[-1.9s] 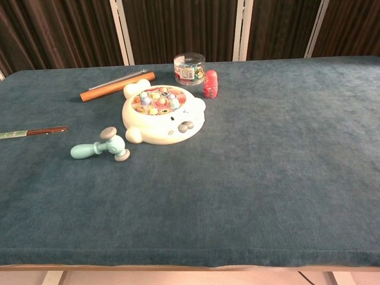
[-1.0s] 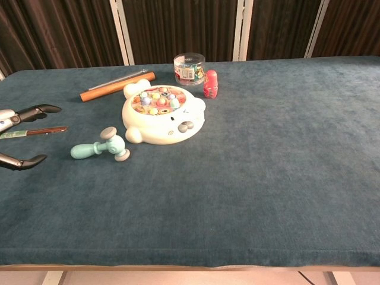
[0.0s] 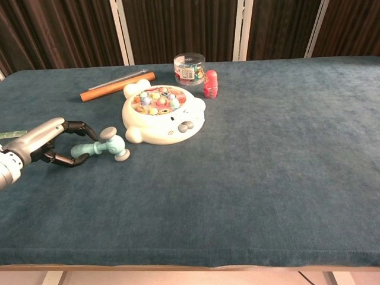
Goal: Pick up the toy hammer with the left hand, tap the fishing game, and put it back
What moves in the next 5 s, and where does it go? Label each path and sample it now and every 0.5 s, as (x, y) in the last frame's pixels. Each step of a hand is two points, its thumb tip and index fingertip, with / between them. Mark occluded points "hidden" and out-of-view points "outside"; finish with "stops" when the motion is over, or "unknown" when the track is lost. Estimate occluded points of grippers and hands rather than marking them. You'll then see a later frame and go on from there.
teal toy hammer: (103, 147) (105, 147) (106, 147) (105, 148) (98, 138) (88, 123) (88, 105) (121, 83) (133, 82) (135, 87) (138, 89)
five-fingered robot hand: (88, 155)/(97, 140) (96, 153)/(103, 142) (99, 154)/(106, 142) (98, 156)/(103, 144) (91, 149)/(96, 135) (84, 135)/(87, 122) (83, 118)/(86, 104) (114, 94)/(116, 82) (131, 88)/(131, 78) (134, 93)/(134, 83) (137, 94)/(137, 85)

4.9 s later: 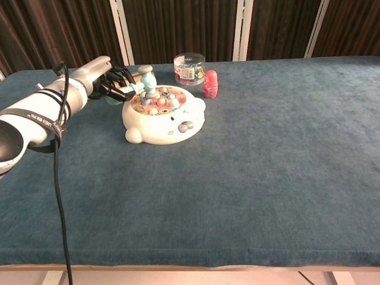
teal toy hammer: (135, 87) (147, 94) (130, 104) (113, 117) (101, 138) (98, 144) (97, 144) stops
five-fingered robot hand: (135, 93)/(135, 84) (146, 99)/(145, 90) (127, 112)/(127, 101) (108, 127)/(110, 114) (97, 148)/(99, 135) (96, 155)/(98, 141) (93, 155)/(98, 140) (90, 153)/(100, 136) (93, 158)/(101, 126) (89, 161)/(99, 123) (84, 159)/(95, 116)

